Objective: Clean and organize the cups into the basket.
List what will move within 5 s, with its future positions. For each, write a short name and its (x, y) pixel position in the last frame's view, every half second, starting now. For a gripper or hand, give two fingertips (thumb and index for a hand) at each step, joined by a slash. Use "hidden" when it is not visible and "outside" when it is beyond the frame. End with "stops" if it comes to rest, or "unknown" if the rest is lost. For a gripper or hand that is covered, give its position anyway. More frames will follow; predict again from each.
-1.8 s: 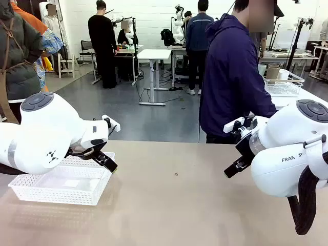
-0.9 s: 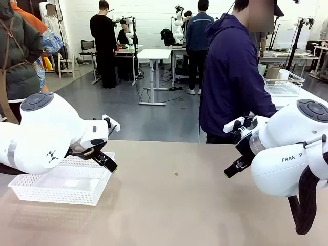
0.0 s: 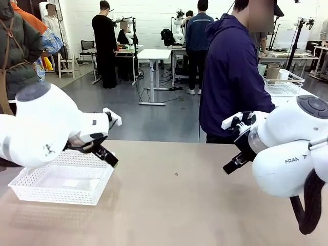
tall taupe cup: (273, 74) (273, 74) (273, 74) (273, 74) (273, 74) (273, 74) (273, 74) hidden hidden hidden (279, 61)
blue cloth: hidden hidden hidden hidden hidden hidden (296, 109) (296, 99) (296, 89) (297, 81) (301, 78)
hand on the left: outside outside outside outside outside outside (298, 105)/(300, 111) (295, 93)/(298, 97) (291, 81)/(297, 84) (292, 75)/(299, 77) (296, 74)/(304, 75)
hand on the right: outside outside outside outside outside outside outside outside (276, 68)/(279, 70) outside (281, 60)/(285, 55)
robot's left gripper: (114, 167)/(98, 155) (86, 154)/(69, 137) (63, 158)/(46, 139) (64, 147)/(52, 137) (18, 107)/(29, 122) outside outside outside stops
robot's right gripper: (242, 159)/(224, 171) (254, 141)/(231, 156) (259, 139)/(235, 155) (253, 144)/(231, 154) (288, 144)/(288, 137) (327, 158)/outside outside outside stops

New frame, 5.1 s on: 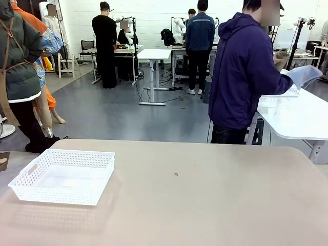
tall taupe cup: (279, 61) (280, 68) (277, 71) hidden (279, 75) hidden hidden (282, 69) (284, 69) (285, 70) (286, 73)
blue cloth: (302, 77) (285, 75) (279, 82) (277, 86) (283, 88) (276, 90) (275, 88) (280, 77) (281, 80) (282, 83) (280, 84)
hand on the left: (297, 74)/(304, 75) (290, 66)/(292, 62) (281, 67)/(283, 65) outside (282, 71)/(286, 72) outside (277, 71)/(280, 71) (280, 67)/(286, 69) (278, 71)/(287, 73) (281, 73)/(291, 75) (281, 76)/(290, 78)
hand on the right: (281, 60)/(285, 55) (277, 63)/(281, 60) (272, 64)/(276, 62) outside (275, 67)/(282, 67) outside outside outside outside (281, 64)/(287, 62) (284, 67)/(295, 72)

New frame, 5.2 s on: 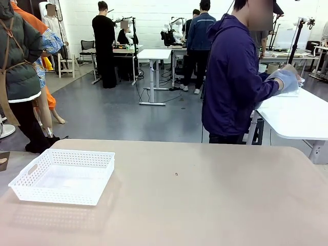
tall taupe cup: (287, 75) (288, 73) (291, 71) (286, 75) (282, 82) (275, 117) (254, 173) (254, 176) stops
blue cloth: (278, 85) (280, 89) (288, 91) (287, 108) (290, 114) (290, 114) (290, 114) (290, 114) (290, 112) (286, 107) (282, 94)
hand on the left: (281, 78)/(289, 80) (281, 80)/(289, 81) (288, 87)/(294, 90) (292, 104)/(293, 109) (289, 103)/(287, 109) (275, 128)/(273, 137) (247, 177)/(241, 194) (260, 159)/(256, 172) (285, 119)/(283, 126) (291, 101)/(290, 108) outside
hand on the right: (286, 69)/(299, 77) (282, 69)/(288, 65) (283, 70)/(290, 62) (277, 78)/(285, 63) (279, 83)/(286, 69) (296, 92)/(305, 87) (288, 98)/(299, 97) (285, 101)/(296, 100) (276, 101)/(283, 101) outside outside
robot's right gripper: outside outside outside outside outside outside outside outside outside (318, 170)/(324, 167) (319, 172)/(325, 170)

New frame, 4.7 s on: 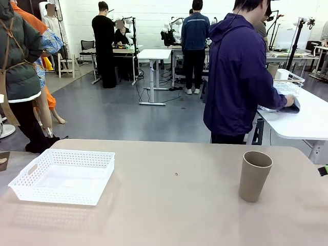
blue cloth: (282, 105) (283, 87) (283, 69) (284, 62) (283, 70) (279, 78) (277, 80) (276, 82) (274, 84) (273, 86) (276, 84)
robot's left gripper: outside outside outside (12, 137)/outside (23, 123)/outside (33, 127)/(7, 123) (33, 127)/(8, 123) (30, 136)/(6, 132) (29, 138)/(3, 133) stops
robot's right gripper: (319, 172)/(325, 170) (319, 172)/(325, 169) (314, 171)/(321, 171) (301, 179)/(309, 182) (290, 188)/(297, 190) (290, 188)/(298, 190) (291, 188)/(298, 190) (280, 179)/(285, 188) (269, 177)/(275, 193) stops

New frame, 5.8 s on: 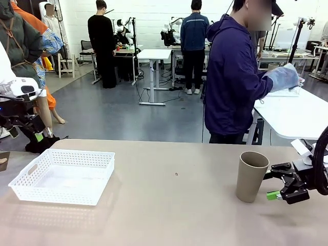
white plastic basket: (63, 177) (63, 177) (63, 177) (63, 177) (63, 177) (63, 177) (63, 177) (64, 179) (65, 181) (66, 180) (75, 179)
tall taupe cup: (251, 176) (251, 176) (251, 176) (251, 176) (250, 176) (249, 175) (248, 174) (248, 174) (248, 174) (248, 174) (254, 166)
blue cloth: (280, 81) (281, 80) (279, 83) (281, 85) (285, 77) (286, 74) (286, 75) (282, 78) (279, 81) (277, 85) (277, 89)
hand on the left: (277, 74)/(286, 75) (277, 74)/(287, 74) (278, 75)/(287, 77) (280, 76)/(290, 77) (281, 71)/(293, 69) (282, 68)/(294, 66) (283, 69)/(294, 66) (280, 70)/(291, 68) (280, 71)/(288, 70) (281, 70)/(286, 70) outside
hand on the right: outside (279, 66)/(284, 62) (279, 68)/(285, 63) (280, 69)/(288, 62) (281, 66)/(289, 60) (278, 67)/(287, 62) (274, 70)/(281, 65) (271, 72)/(276, 68) (270, 71)/(276, 68) (272, 69)/(279, 67) (273, 71)/(280, 70)
robot's left gripper: (37, 140)/(14, 136) (40, 141)/(18, 137) (42, 146)/(20, 141) (42, 151)/(21, 147) (42, 156)/(21, 152) (44, 164)/(23, 160) (42, 165)/(30, 163) (40, 166)/(31, 164) (37, 166)/(34, 165) stops
robot's right gripper: (259, 178)/(264, 196) (257, 175)/(261, 191) (248, 174)/(252, 190) (244, 174)/(248, 191) (242, 173)/(246, 189) (239, 171)/(242, 187) (237, 174)/(239, 184) (236, 173)/(238, 184) (236, 176)/(237, 182) (236, 176)/(238, 182) (242, 164)/(245, 178)

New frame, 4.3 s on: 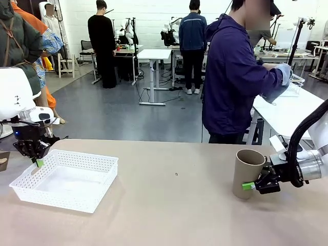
white plastic basket: (66, 180) (66, 180) (88, 178) (110, 175) (133, 173) (155, 175) (161, 176) stops
tall taupe cup: (248, 174) (249, 173) (262, 156) (275, 139) (282, 130) (281, 131) (281, 131) (247, 120) (209, 124) (186, 136) (184, 139)
blue cloth: (277, 82) (278, 90) (277, 88) (275, 86) (275, 86) (273, 86) (276, 75) hidden (279, 90) (273, 87) (274, 88)
hand on the left: (281, 70)/(286, 70) outside outside outside outside outside (274, 65)/(283, 61) outside outside outside outside
hand on the right: (271, 68)/(278, 65) (274, 71)/(281, 70) (272, 70)/(278, 69) (269, 68)/(275, 67) outside outside outside outside (284, 86)/(292, 81) (281, 83)/(289, 77) (282, 83)/(288, 76)
robot's left gripper: (37, 166)/(34, 165) (37, 166)/(34, 165) (47, 161)/(44, 160) (72, 159)/(68, 159) (97, 157)/(93, 157) (119, 161)/(115, 161) (125, 161)/(121, 161) stops
robot's right gripper: (236, 175)/(238, 183) (239, 171)/(242, 185) (252, 149)/(255, 163) (268, 129)/(271, 142) (268, 131)/(271, 143) (267, 131)/(270, 143) (267, 131)/(270, 143) (245, 123)/(247, 136) (204, 126)/(204, 136) (184, 140)/(184, 150) (184, 140)/(184, 150)

